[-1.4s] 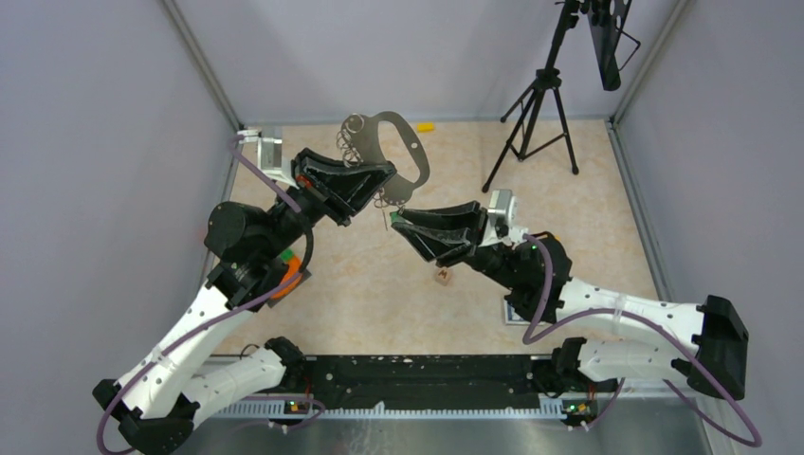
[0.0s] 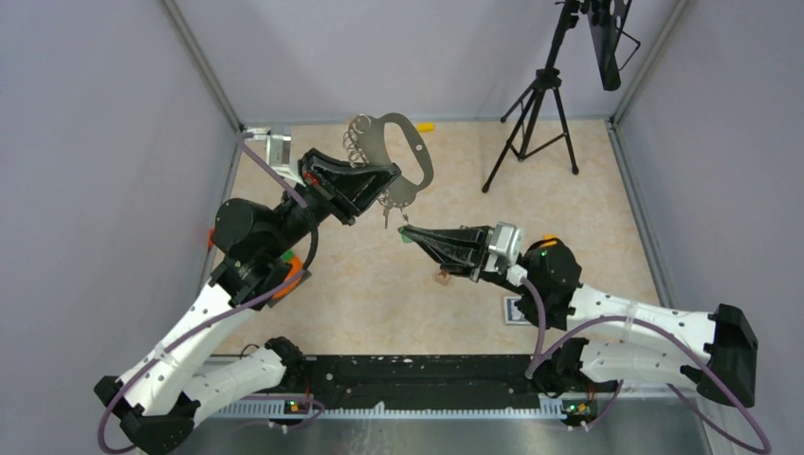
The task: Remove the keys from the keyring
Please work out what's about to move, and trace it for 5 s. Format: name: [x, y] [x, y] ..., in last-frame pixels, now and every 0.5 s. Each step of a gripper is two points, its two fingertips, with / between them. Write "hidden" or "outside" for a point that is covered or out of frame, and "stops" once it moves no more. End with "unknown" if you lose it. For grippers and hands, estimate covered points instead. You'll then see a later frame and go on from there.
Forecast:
grey metal keyring plate: [389, 160] [394, 165] [396, 165] [400, 171] [396, 175] [387, 178] [383, 189] [390, 212] [394, 238] [397, 270] [401, 278]
key with green tag: [406, 231] [402, 229] [397, 226] [396, 228] [406, 233] [423, 237] [440, 249] [451, 275] [452, 292] stops
small silver key: [386, 217] [387, 221] [388, 222] [391, 226] [389, 227] [383, 227] [381, 234] [384, 255] [384, 274] [383, 300] [384, 302]
robot's left gripper: [397, 163]/[397, 164] [401, 168]/[401, 168] [402, 168]/[403, 169] [407, 174]/[407, 174] [407, 181]/[408, 181] [399, 180]/[400, 180] [384, 197]/[385, 197] [391, 212]/[391, 212] [398, 244]/[398, 244] [395, 275]/[396, 275] [374, 269]/[398, 270]
robot's right gripper: [405, 230]/[405, 230] [396, 237]/[396, 237] [390, 233]/[390, 233] [387, 235]/[387, 235] [390, 236]/[390, 236] [409, 240]/[409, 240] [439, 247]/[439, 247] [460, 272]/[460, 272] [459, 280]/[473, 278] [463, 271]/[478, 270] [463, 268]/[479, 267]

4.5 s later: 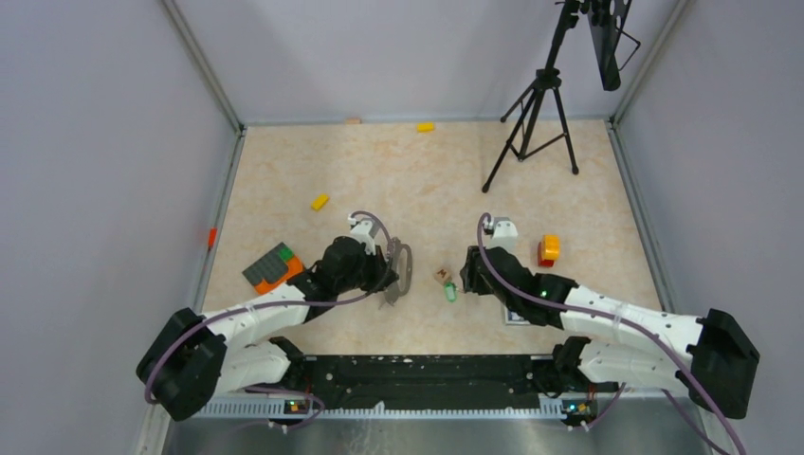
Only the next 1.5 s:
robot's left gripper: [396, 274]/[397, 274] [375, 269]/[397, 271] [339, 252]/[370, 246] [331, 264]/[364, 257]
robot's right gripper: [463, 271]/[478, 270] [463, 269]/[479, 267] [457, 251]/[487, 254] [463, 247]/[495, 249]

